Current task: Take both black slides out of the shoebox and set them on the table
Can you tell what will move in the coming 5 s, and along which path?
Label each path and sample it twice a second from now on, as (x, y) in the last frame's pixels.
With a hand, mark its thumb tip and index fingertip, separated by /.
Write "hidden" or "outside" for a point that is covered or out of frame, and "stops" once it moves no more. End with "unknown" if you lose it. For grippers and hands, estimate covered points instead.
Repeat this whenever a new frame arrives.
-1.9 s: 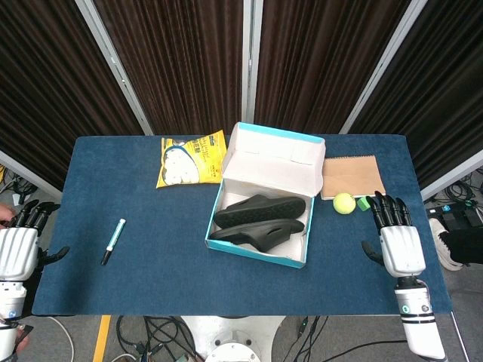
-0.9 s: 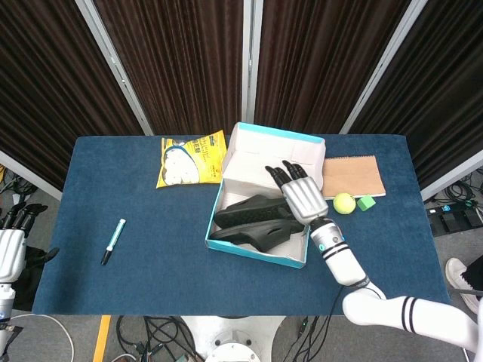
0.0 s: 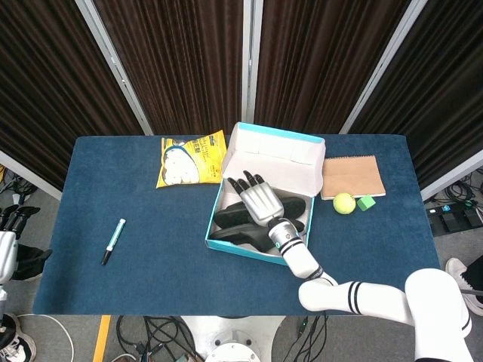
black slide sandal: (260, 210) (260, 213) (260, 213) (259, 213) (259, 215) (257, 211) (280, 200) (360, 220) (380, 231) (375, 229) (367, 223)
left robot hand: (51, 251)/(40, 209) (52, 252)/(41, 210) (52, 253)/(41, 211) (53, 253)/(42, 212) (53, 253)/(43, 212) (55, 253)/(45, 211) (60, 251)/(52, 209) (69, 251)/(63, 210) (75, 252)/(71, 211) (78, 254)/(74, 212) (78, 254)/(75, 213)
right robot hand: (246, 216)/(229, 179) (242, 220)/(226, 186) (242, 222)/(230, 192) (242, 222)/(230, 195) (241, 222)/(229, 196) (242, 218)/(229, 191) (268, 210)/(255, 181) (345, 227)/(339, 198) (364, 234)/(361, 206) (358, 231)/(354, 203) (344, 228)/(342, 203)

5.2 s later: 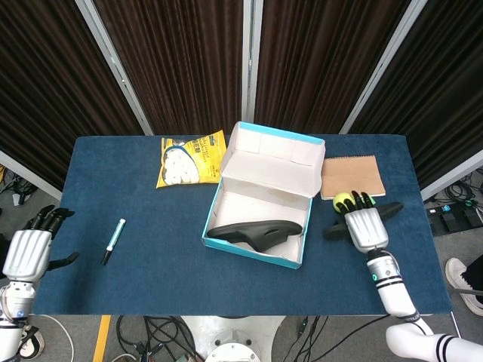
black slide sandal: (256, 235) (256, 235) (256, 235) (256, 235) (255, 234) (254, 229) (251, 215) (272, 212) (314, 235) (336, 252) (337, 253)
left robot hand: (78, 254)/(75, 213) (78, 252)/(73, 211) (75, 251)/(69, 210) (70, 251)/(63, 209) (66, 252)/(59, 210) (65, 252)/(57, 210) (67, 252)/(60, 210) (73, 251)/(67, 209) (79, 250)/(75, 209) (83, 251)/(80, 210) (85, 252)/(82, 211)
right robot hand: (339, 228)/(338, 204) (329, 225)/(321, 192) (291, 221)/(273, 183) (262, 231)/(247, 200) (253, 235)/(240, 206) (252, 234)/(244, 210) (256, 221)/(247, 198) (284, 220)/(275, 197) (325, 241)/(317, 219) (345, 255)/(338, 235) (345, 256)/(339, 235)

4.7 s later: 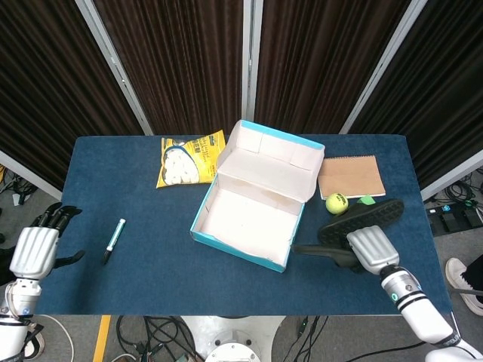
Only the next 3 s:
right robot hand: (347, 257)/(340, 237) (344, 256)/(338, 234) (344, 257)/(339, 235) (340, 252)/(331, 223) (341, 246)/(326, 202) (364, 265)/(350, 209) (405, 278)/(403, 225)

